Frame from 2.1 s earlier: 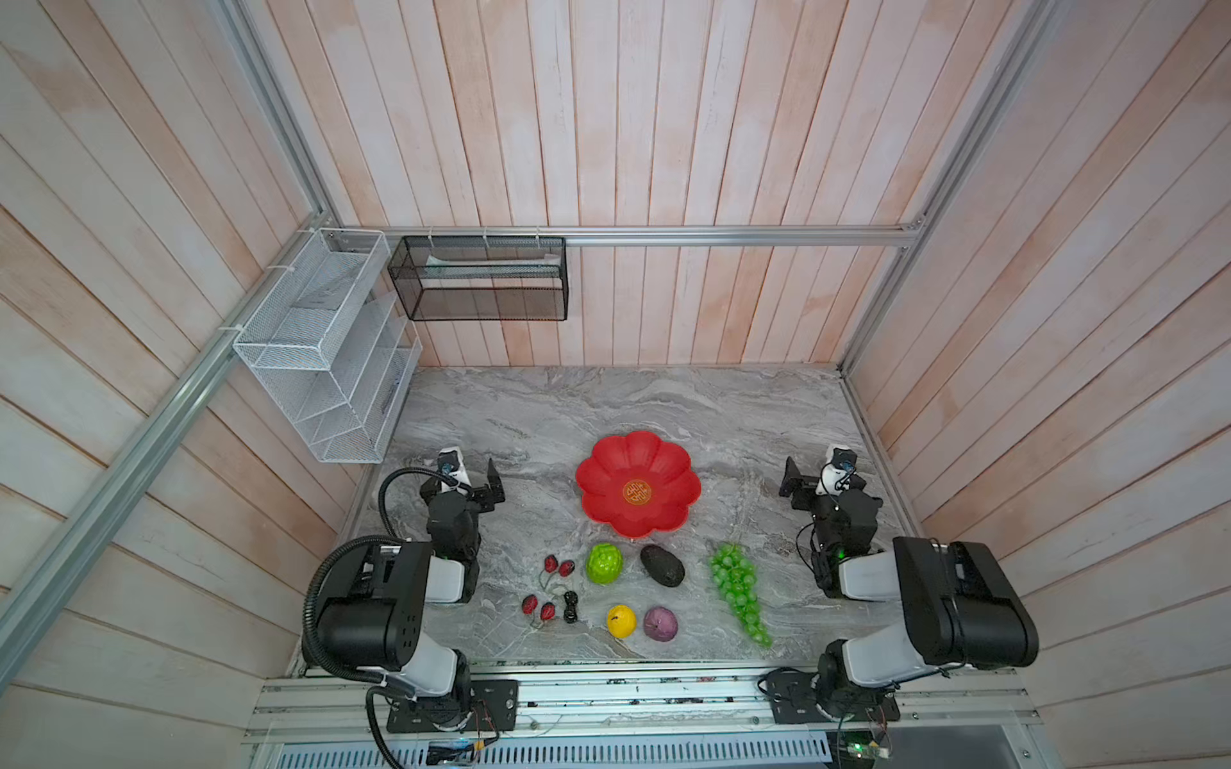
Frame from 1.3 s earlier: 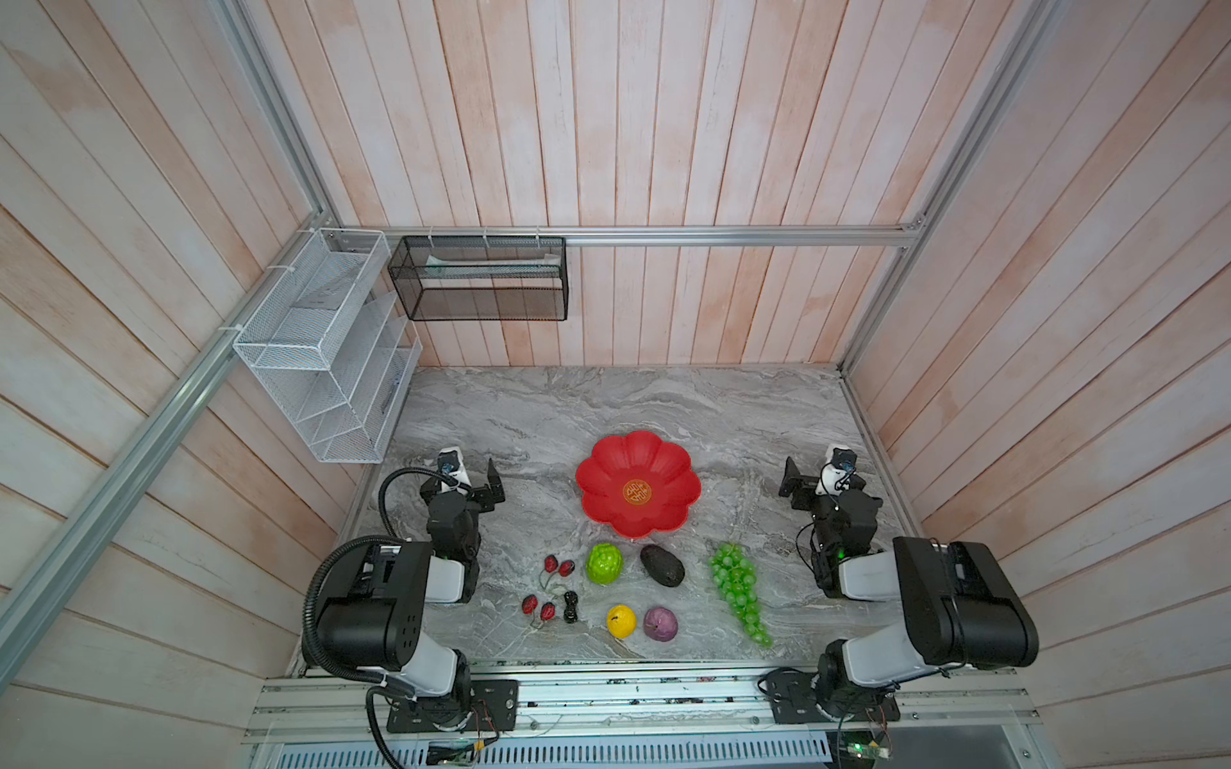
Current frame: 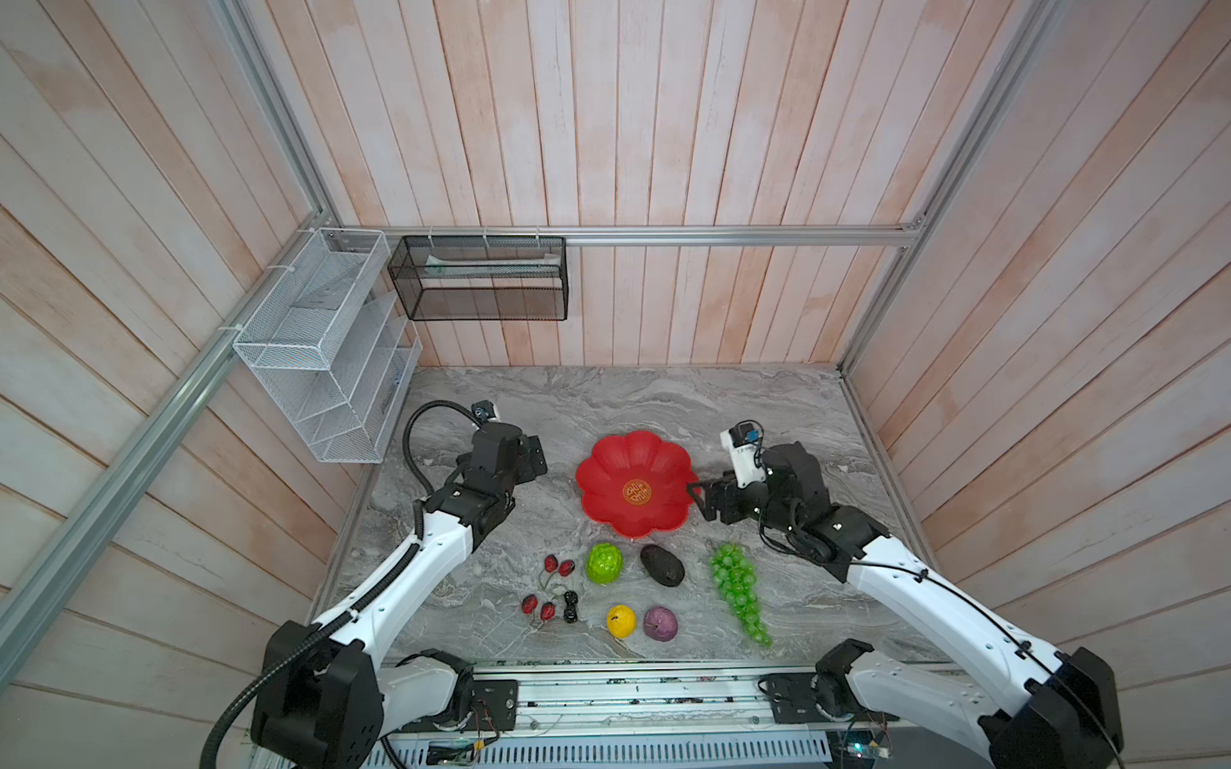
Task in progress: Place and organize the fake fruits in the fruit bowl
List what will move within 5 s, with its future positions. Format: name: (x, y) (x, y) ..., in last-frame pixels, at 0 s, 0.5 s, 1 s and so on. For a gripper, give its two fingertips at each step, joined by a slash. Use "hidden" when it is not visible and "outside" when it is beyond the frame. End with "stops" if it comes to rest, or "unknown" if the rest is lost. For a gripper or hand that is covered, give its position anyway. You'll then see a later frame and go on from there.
dark avocado: (662, 565) (662, 565) (661, 557) (658, 515) (654, 486) (650, 477) (646, 467) stops
robot's left gripper: (484, 455)/(532, 443) (487, 469)/(533, 452) (484, 474)/(530, 455) (484, 473)/(530, 454) (487, 466)/(533, 448) (490, 472)/(536, 455) (495, 475)/(542, 459) (500, 480)/(548, 464) (559, 520)/(607, 520) (580, 547)/(625, 554) (589, 553)/(625, 560)
robot's right gripper: (689, 486)/(723, 476) (649, 567)/(682, 547) (648, 572)/(669, 556) (652, 571)/(669, 559) (645, 462)/(663, 457) (632, 465)/(650, 461) (632, 462)/(650, 459) (627, 463)/(653, 459) (630, 445)/(661, 439) (647, 454)/(680, 448) (648, 455)/(680, 449)

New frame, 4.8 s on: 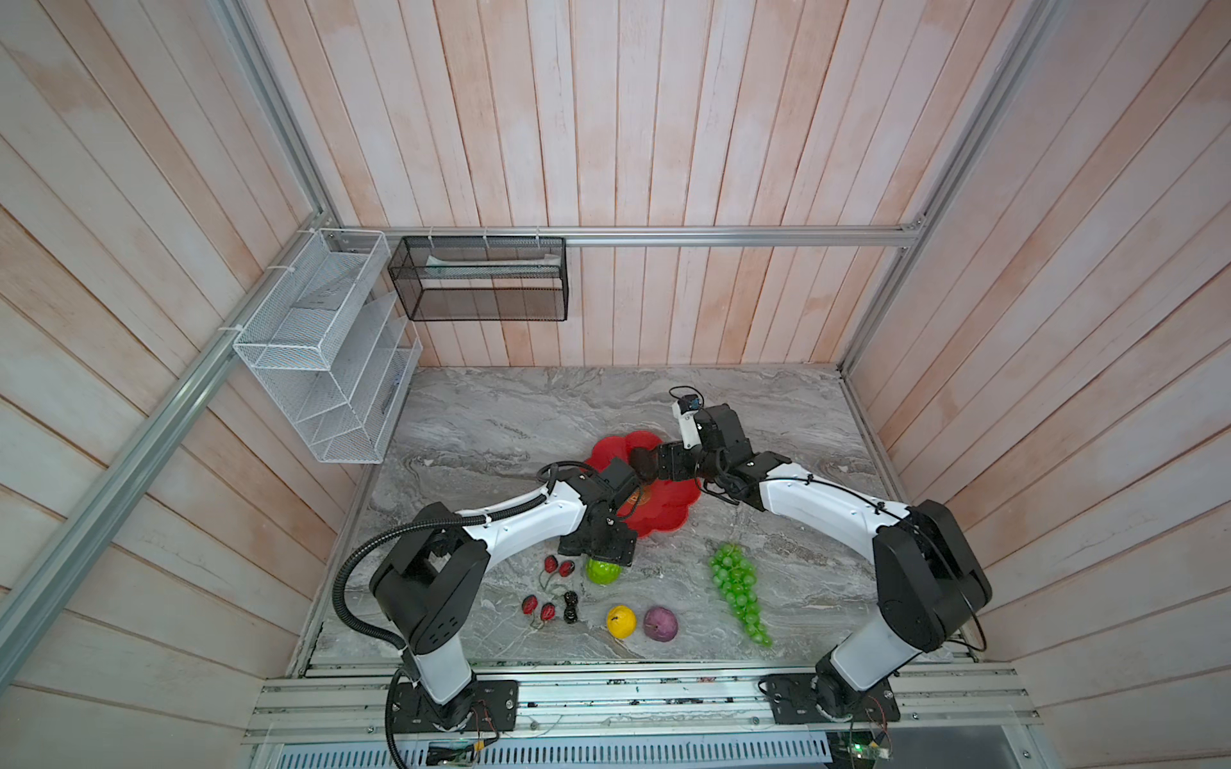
round bumpy green fruit: (602, 563) (604, 555) (607, 547) (610, 527) (614, 499) (617, 471) stops
robot's left gripper: (583, 552)/(626, 560) (589, 558)/(626, 565) (592, 556)/(624, 562) (605, 481)/(636, 482) (603, 471)/(631, 470) (606, 469)/(635, 466) (597, 468)/(636, 464) (590, 479)/(631, 477) (575, 496)/(616, 491) (571, 501)/(611, 496) (566, 505)/(606, 498)
robot's right gripper: (649, 454)/(681, 449) (654, 453)/(685, 450) (658, 457)/(687, 455) (668, 467)/(697, 464) (676, 470)/(705, 466) (678, 481)/(708, 476) (677, 486)/(707, 480) (652, 538)/(681, 523) (641, 631)/(671, 607) (650, 632)/(672, 614) (654, 600)/(674, 587)

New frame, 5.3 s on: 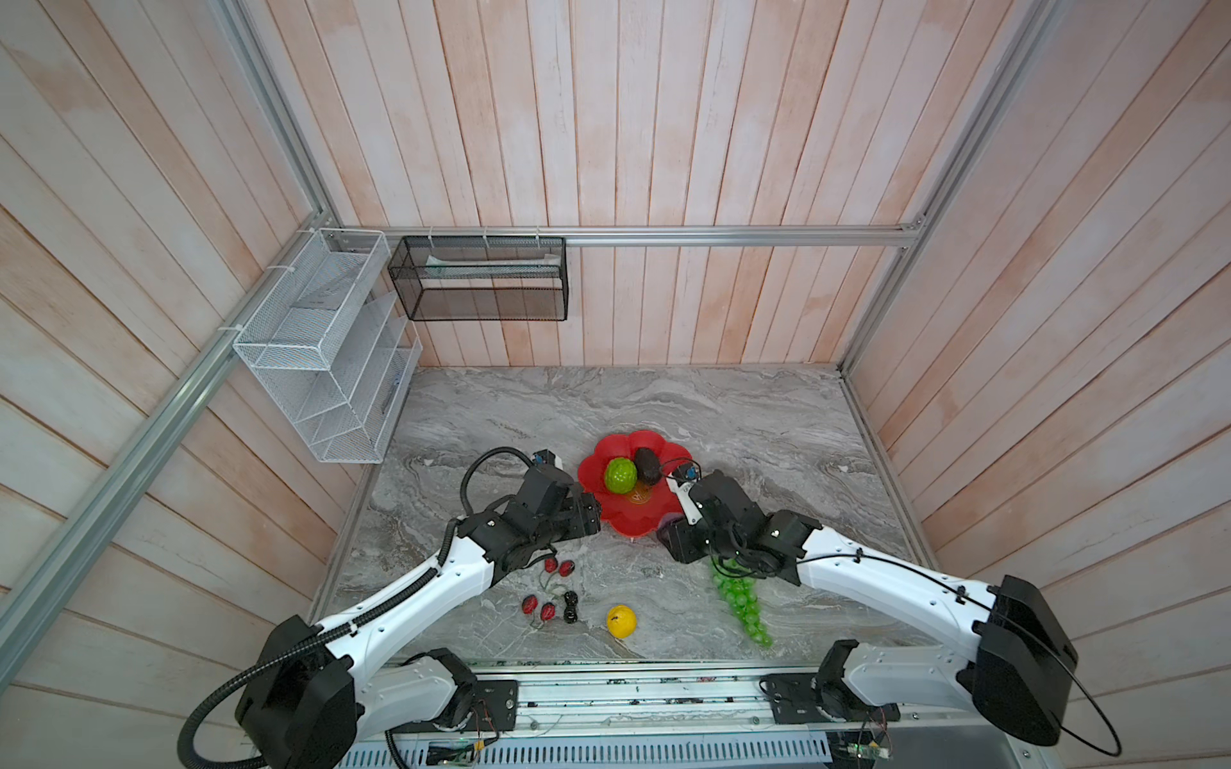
round purple fruit: (671, 536) (644, 504) stops
robot's left gripper: (559, 515)/(599, 507) (546, 520)/(586, 510) (543, 523)/(584, 513) (540, 516)/(582, 507) (548, 532)/(590, 526) (595, 590)/(638, 605) (603, 613)/(643, 634) (607, 608)/(642, 626) (612, 617)/(635, 630) (612, 586)/(634, 597) (603, 498)/(624, 500)
robot's right gripper: (658, 535)/(679, 527) (633, 507)/(650, 499) (631, 504)/(651, 496) (627, 506)/(652, 494) (632, 490)/(661, 475) (664, 494)/(695, 481) (670, 487)/(701, 477) (673, 493)/(704, 485) (670, 497)/(700, 489) (670, 496)/(700, 488) (678, 488)/(706, 480)

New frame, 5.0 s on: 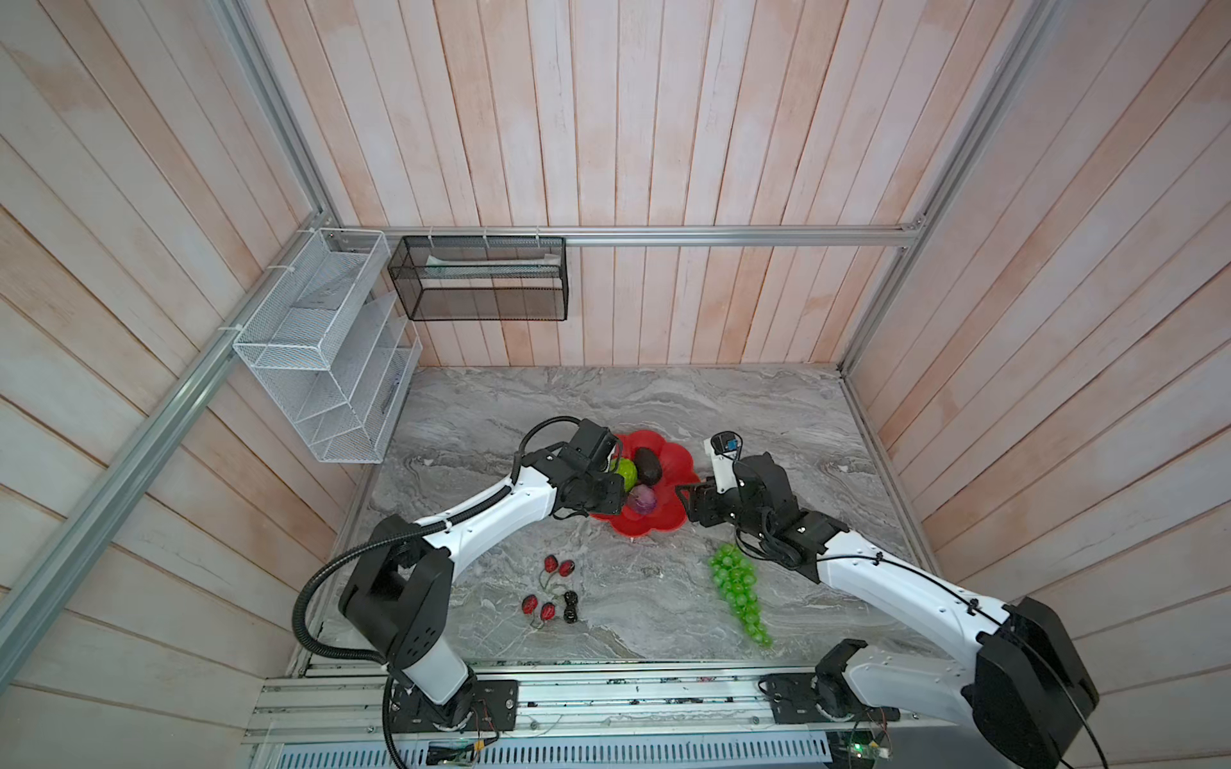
green grape bunch: (739, 590) (739, 590) (739, 590) (739, 590) (739, 590) (737, 591) (736, 591) (736, 571) (711, 523) (668, 477) (638, 489)
robot's left gripper: (603, 498)/(624, 500) (611, 500)/(631, 502) (609, 497)/(638, 500) (599, 494)/(632, 497) (589, 498)/(623, 499) (581, 506)/(614, 507) (578, 509)/(612, 509) (578, 510)/(611, 509) (577, 512)/(610, 511) (569, 523)/(602, 518) (565, 526)/(598, 520)
robot's right gripper: (678, 488)/(706, 480) (685, 491)/(714, 484) (692, 497)/(723, 491) (724, 505)/(751, 508) (734, 531)/(754, 538) (725, 540)/(733, 542) (730, 536)/(730, 537) (736, 528)/(737, 528) (734, 477)/(734, 477) (670, 447)/(671, 447) (636, 464)/(637, 464)

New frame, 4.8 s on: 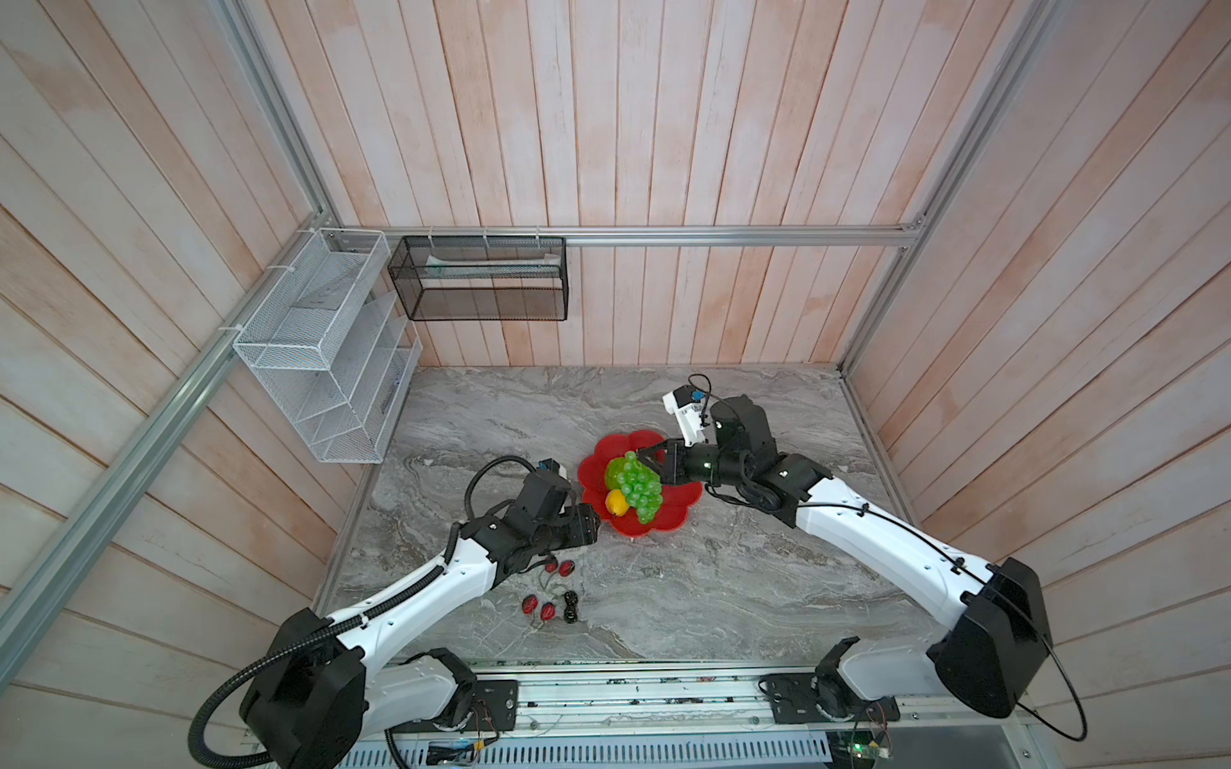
green grape bunch: (639, 484) (637, 498) (650, 504) (660, 501) stops
robot's left gripper: (565, 526)/(598, 520) (565, 526)/(598, 520) (564, 526)/(598, 521) (564, 521)/(597, 516) (563, 521)/(596, 517) (563, 523)/(596, 519) (556, 543)/(589, 536) (542, 558)/(574, 552) (536, 575)/(561, 568) (534, 593)/(560, 585) (543, 588)/(566, 585)
robot's right gripper: (639, 455)/(639, 455) (635, 468)/(635, 468) (652, 478)/(653, 478) (670, 473)/(671, 473) (670, 460)/(671, 460) (668, 457)/(669, 457) (668, 447)/(677, 445) (656, 451)/(671, 445) (653, 480)/(663, 476) (648, 481)/(657, 478) (645, 483)/(654, 480)

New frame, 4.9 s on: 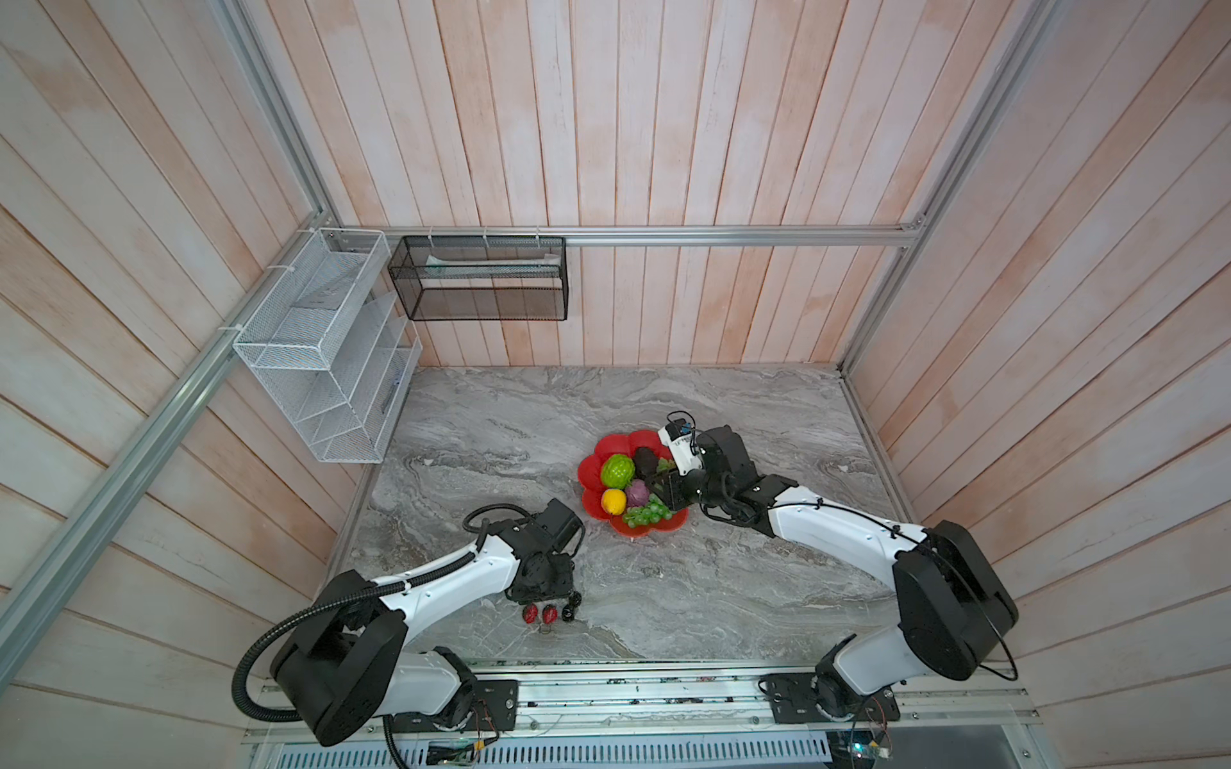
red cherry pair: hidden hidden hidden (579, 527) (598, 487) (604, 474) (601, 480) (597, 491) stops
robot's left gripper: (541, 593)/(567, 588) (547, 582)/(565, 581) (558, 582)/(561, 582) (563, 565)/(565, 565) (598, 505)/(600, 505) (608, 480)/(608, 479) (601, 489)/(602, 488) (599, 498)/(603, 493) (590, 498)/(604, 485) (569, 524)/(588, 515) (545, 585)/(568, 574)

